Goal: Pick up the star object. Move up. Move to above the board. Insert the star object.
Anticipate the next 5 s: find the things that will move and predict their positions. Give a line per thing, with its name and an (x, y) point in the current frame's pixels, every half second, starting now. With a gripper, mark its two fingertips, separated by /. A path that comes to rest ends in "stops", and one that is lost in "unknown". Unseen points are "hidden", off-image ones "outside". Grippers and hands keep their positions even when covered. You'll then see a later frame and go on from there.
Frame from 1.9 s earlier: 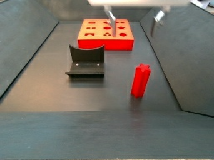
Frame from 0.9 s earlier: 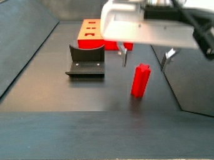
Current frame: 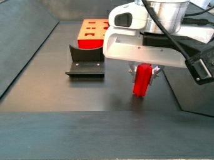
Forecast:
red star peg: (142, 80) (141, 81) (144, 69) (148, 48) (155, 25) (159, 8) (161, 1) hidden hidden hidden hidden
gripper: (135, 81)/(148, 83) (134, 82)/(147, 84) (135, 71)/(150, 73) (137, 52)/(154, 56) (143, 26)/(163, 30) outside outside outside outside outside outside

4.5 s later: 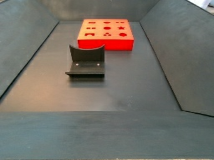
red star peg: hidden hidden hidden hidden (123, 0) (120, 2) (120, 7) (121, 12) (121, 15) (122, 17) (122, 19)
gripper: outside outside outside outside outside (115, 0)/(124, 1) (115, 7)/(123, 8) (116, 13)/(124, 14) (117, 16)/(124, 18) (117, 16)/(125, 18) (118, 18)/(126, 19)

